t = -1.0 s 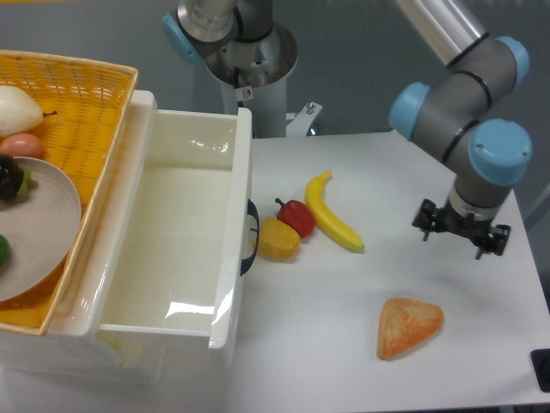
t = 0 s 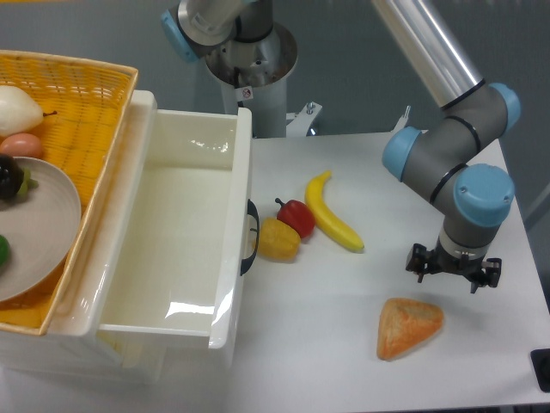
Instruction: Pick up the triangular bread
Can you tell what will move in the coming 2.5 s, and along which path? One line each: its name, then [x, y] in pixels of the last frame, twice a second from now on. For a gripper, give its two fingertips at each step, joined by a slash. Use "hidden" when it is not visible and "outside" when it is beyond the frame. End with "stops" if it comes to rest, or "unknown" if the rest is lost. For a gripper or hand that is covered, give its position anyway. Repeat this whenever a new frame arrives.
triangular bread: [407, 326] [407, 326] [407, 326] [406, 327] [415, 321] [429, 301]
gripper: [467, 293]/[418, 283] [451, 301]/[403, 296] [425, 312]/[379, 316] [413, 320]/[391, 322] [406, 318]/[406, 318] [427, 297]/[427, 297]

